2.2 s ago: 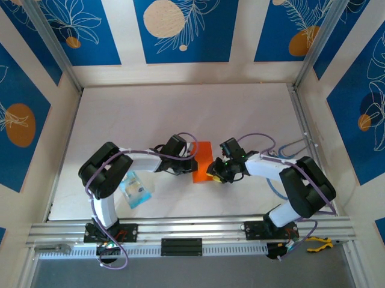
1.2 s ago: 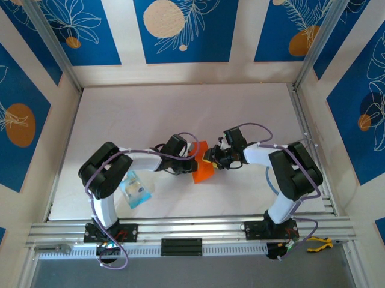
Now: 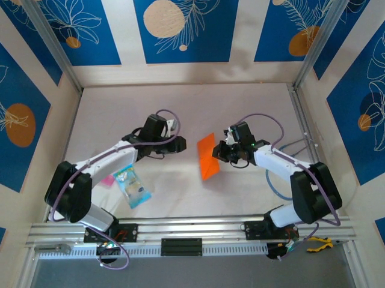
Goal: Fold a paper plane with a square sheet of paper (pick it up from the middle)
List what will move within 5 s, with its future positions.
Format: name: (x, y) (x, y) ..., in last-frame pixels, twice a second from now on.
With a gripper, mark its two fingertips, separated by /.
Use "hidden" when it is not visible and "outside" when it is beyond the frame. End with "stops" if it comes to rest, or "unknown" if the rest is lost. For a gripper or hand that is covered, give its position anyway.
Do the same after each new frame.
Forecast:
orange folded paper: (208, 157) (227, 154) (233, 158) (228, 156) (222, 155) (215, 156) (208, 158) (202, 160) stops
robot's left gripper: (180, 147)/(186, 146) (168, 148)/(174, 147) (157, 157)/(165, 155) (156, 159)/(164, 157) (137, 151)/(145, 147) (129, 151)/(138, 146) (152, 153)/(158, 149) (173, 156)/(179, 153) (179, 158)/(186, 155) (185, 164)/(190, 161) (187, 167)/(193, 164)
robot's right gripper: (213, 155)/(214, 155) (230, 153)/(230, 153) (237, 156)/(237, 156) (235, 154)/(235, 154) (224, 148)/(225, 148) (195, 157)/(198, 156) (206, 154)/(208, 155) (210, 159)/(210, 159) (209, 162)/(209, 162) stops

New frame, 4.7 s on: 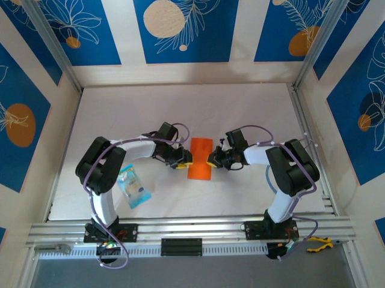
orange folded paper: (200, 159) (200, 159) (200, 159) (200, 159) (200, 160) (200, 160) (200, 161) (199, 161) (196, 161) (193, 162) (191, 162)
robot's left gripper: (187, 166)/(192, 164) (187, 167)/(193, 165) (188, 167)/(193, 165) (189, 167)/(193, 165) (190, 166)/(194, 164) (191, 162)/(196, 160) (192, 159)/(196, 157) (192, 159)/(192, 159) (184, 160)/(185, 159) stops
robot's right gripper: (208, 162)/(208, 162) (208, 162)/(208, 162) (208, 163)/(208, 163) (208, 163)/(208, 163) (208, 163)/(208, 163) (207, 163)/(207, 163) (207, 164)/(207, 164) (205, 163)/(209, 166) (193, 168)/(201, 166) (179, 184)/(186, 173) (184, 178)/(188, 172)

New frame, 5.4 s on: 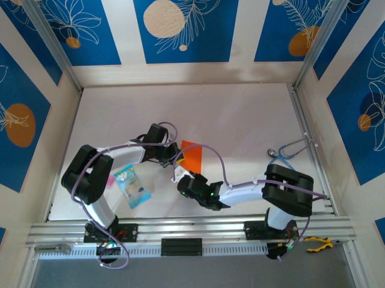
robot's left gripper: (183, 159)/(183, 159) (183, 159)/(183, 159) (183, 159)/(183, 159) (182, 159)/(183, 159) (174, 159)/(180, 155) (179, 142)/(183, 139) (186, 149)/(189, 147) (184, 157)/(187, 157) stops
robot's right gripper: (185, 177)/(188, 174) (183, 175)/(187, 171) (184, 174)/(187, 172) (187, 172)/(187, 172) (189, 173)/(189, 173) (190, 168)/(190, 168) (185, 173)/(185, 173) (185, 175)/(185, 175) (194, 171)/(194, 171) stops

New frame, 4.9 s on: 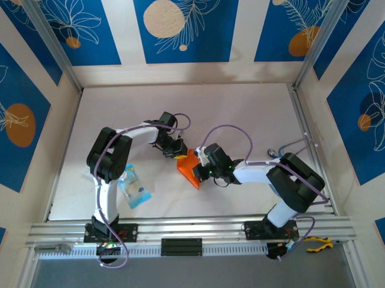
robot's left gripper: (184, 158)/(186, 157) (184, 158)/(186, 157) (184, 158)/(186, 157) (183, 158)/(186, 157) (183, 158)/(186, 157) (182, 151)/(187, 150) (181, 158)/(181, 157) (187, 161)/(187, 161) (189, 164)/(189, 164) (188, 167)/(188, 167) (186, 170)/(187, 170)

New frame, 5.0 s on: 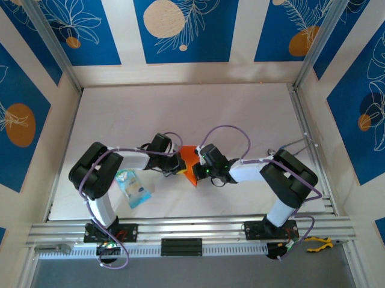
robot's right gripper: (195, 169)/(195, 169) (196, 163)/(200, 164) (188, 178)/(188, 178) (188, 179)/(188, 179) (189, 180)/(189, 180) (190, 182)/(190, 182) (196, 187)/(196, 187) (188, 175)/(188, 175) (190, 179)/(190, 179) stops

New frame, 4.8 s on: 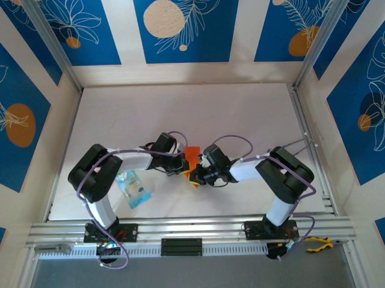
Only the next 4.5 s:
robot's left gripper: (189, 170)/(190, 170) (183, 166)/(183, 166) (176, 162)/(177, 162) (181, 160)/(181, 160) (185, 169)/(185, 169) stops
robot's right gripper: (190, 180)/(190, 180) (189, 180)/(189, 180) (189, 180)/(189, 180) (189, 180)/(189, 180) (189, 180)/(189, 180) (186, 177)/(187, 177) (194, 184)/(194, 185) (198, 182)/(198, 182) (191, 175)/(191, 176) (191, 176)/(191, 176)

